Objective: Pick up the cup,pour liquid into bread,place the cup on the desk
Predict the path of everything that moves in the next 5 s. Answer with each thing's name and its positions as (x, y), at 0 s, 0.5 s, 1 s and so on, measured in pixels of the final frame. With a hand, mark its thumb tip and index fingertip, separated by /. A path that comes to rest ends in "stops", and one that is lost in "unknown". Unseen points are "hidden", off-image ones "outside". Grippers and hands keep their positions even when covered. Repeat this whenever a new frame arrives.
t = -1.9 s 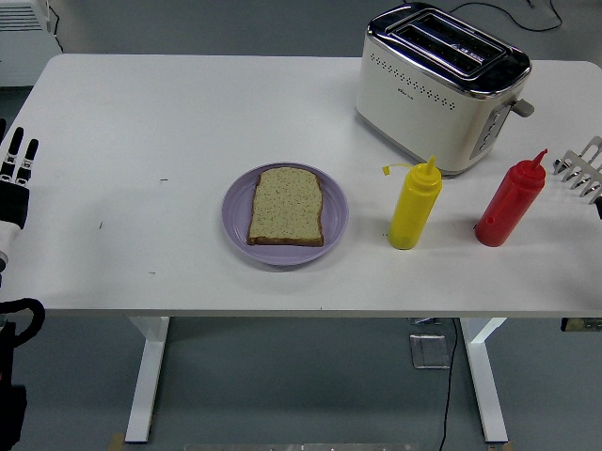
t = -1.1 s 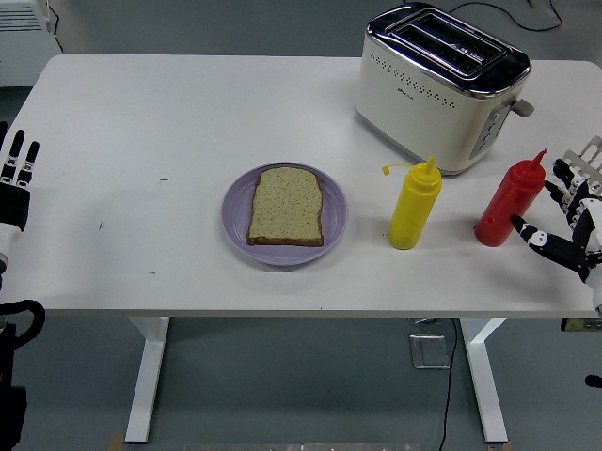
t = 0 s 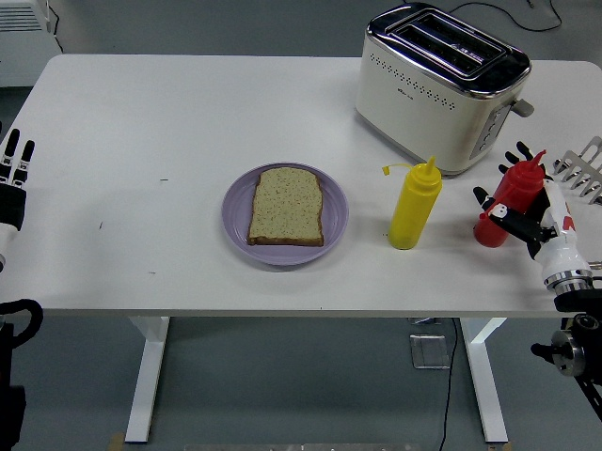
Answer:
red squeeze bottle: (511, 202) (510, 201) (527, 196) (525, 195) (557, 149) (552, 68) (467, 48) (473, 45) (448, 61) (449, 50) (451, 2)
right robot hand: (476, 189)/(519, 144) (476, 186)/(498, 154) (501, 190)/(505, 171) (499, 189)/(501, 172) (528, 144)/(531, 125) (515, 77)/(515, 52) (451, 81)/(455, 28) (455, 83)/(440, 45) (434, 94)/(418, 61) (431, 83)/(416, 49) (445, 36)/(428, 2)

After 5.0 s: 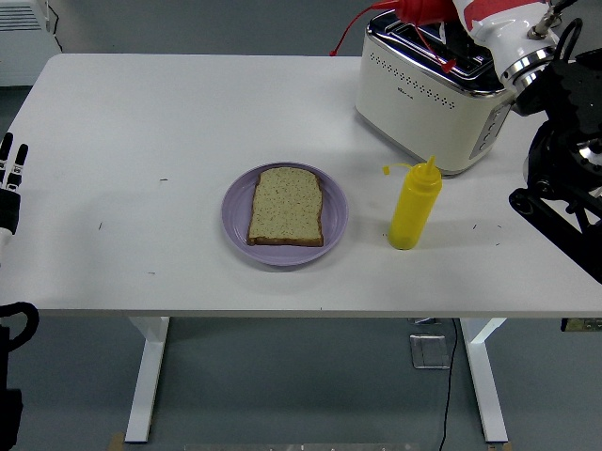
red squeeze bottle: (451, 2) hidden (600, 56) (589, 114) (550, 163) (528, 176) (520, 183) (512, 191) (505, 195) stops
right robot hand: (445, 36)/(428, 2) outside (595, 33)/(600, 11) (576, 94)/(582, 73) (524, 154)/(527, 135) (499, 170)/(502, 152) (492, 178)/(495, 160) (484, 185)/(487, 167) (478, 190)/(480, 172) stops

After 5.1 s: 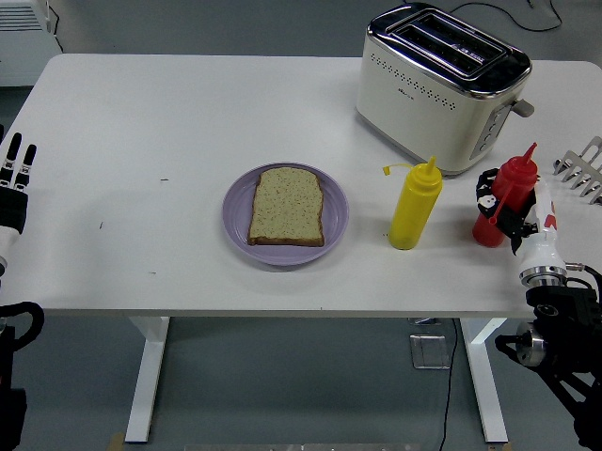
right robot hand: (479, 194)/(482, 175) (475, 196)/(474, 178) (477, 190)/(491, 160) (484, 187)/(506, 157) (485, 191)/(513, 159) (486, 203)/(525, 171) (512, 214)/(551, 187) (570, 215)/(587, 191) outside outside outside

